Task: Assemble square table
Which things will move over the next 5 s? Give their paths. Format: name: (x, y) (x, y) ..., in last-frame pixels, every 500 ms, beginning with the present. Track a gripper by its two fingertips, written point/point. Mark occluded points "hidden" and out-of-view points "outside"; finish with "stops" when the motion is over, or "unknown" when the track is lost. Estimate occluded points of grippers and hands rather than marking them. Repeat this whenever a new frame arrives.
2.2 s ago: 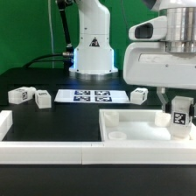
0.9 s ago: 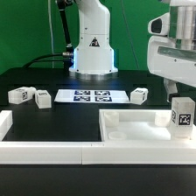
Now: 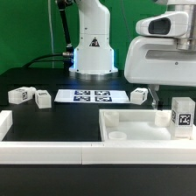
gripper: (162, 110)/outside (172, 110)/(190, 111) (174, 108)/(191, 111) (179, 109)/(186, 115) (180, 107)/(188, 118) (181, 106)/outside (158, 113)/outside (167, 114)/outside (173, 113)/(191, 115) (175, 111)/(185, 116) (177, 109)/(180, 116)

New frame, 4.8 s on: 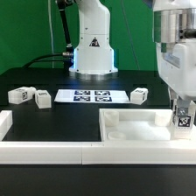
gripper: (177, 110)/(180, 115) (176, 109)/(188, 118) (172, 111)/outside (163, 114)/outside (171, 114)/(194, 115) (175, 110)/(190, 114) (181, 112)/(185, 117) (182, 112)/(180, 118) (184, 110)/(183, 120) (188, 87)/(191, 95) (188, 85)/(191, 92)

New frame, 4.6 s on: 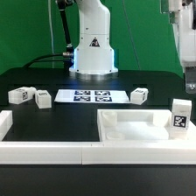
gripper: (189, 83)/(192, 90) (188, 85)/(191, 93) (182, 74)/outside (175, 77)/outside (135, 82)/(163, 84) (133, 85)/(164, 86) (115, 86)/(142, 88) (111, 84)/(136, 87) (122, 80)/(146, 83) (131, 83)/(154, 89) (132, 86)/(155, 92)

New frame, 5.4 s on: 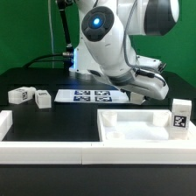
white table leg: (139, 96) (138, 96) (138, 96) (136, 89) (136, 68) (126, 45) (120, 40) (121, 39) (127, 49) (135, 67) (134, 75)
gripper: (126, 92)/(147, 98) (129, 92)/(146, 97) (133, 93)/(142, 96) (130, 85)/(139, 88) (130, 57)/(141, 59) (119, 47)/(131, 48) (116, 32)/(129, 32) (111, 33)/(127, 34) (121, 35)/(137, 34) (129, 54)/(147, 53) (128, 58)/(146, 57)

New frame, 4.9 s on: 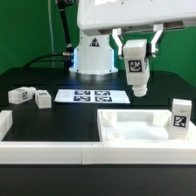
white table leg: (137, 67) (130, 92) (135, 97) (135, 99) (129, 97) (119, 97) (111, 103) (112, 108) (115, 110) (118, 113) (120, 115)
gripper: (128, 56)/(146, 55) (126, 86)/(142, 86) (126, 86)/(143, 86) (131, 89)/(147, 90) (129, 88)/(145, 89) (114, 86)/(131, 88) (102, 94)/(119, 97) (107, 99)/(124, 102) (112, 100)/(129, 103) (114, 105)/(131, 108) (114, 105)/(131, 108)

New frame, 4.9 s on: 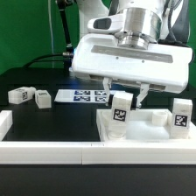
white table leg: (120, 115) (122, 116) (122, 116) (122, 116) (122, 116) (122, 116) (122, 116) (122, 116) (118, 115) (116, 114) (124, 115)
gripper: (114, 105)/(131, 108) (105, 104)/(140, 110) (103, 103)/(141, 110) (98, 88)/(139, 93) (94, 81)/(135, 85) (90, 79)/(130, 84) (100, 98)/(139, 103) (101, 108)/(134, 113) (108, 108)/(124, 113) (106, 108)/(113, 112) (126, 106)/(126, 110)

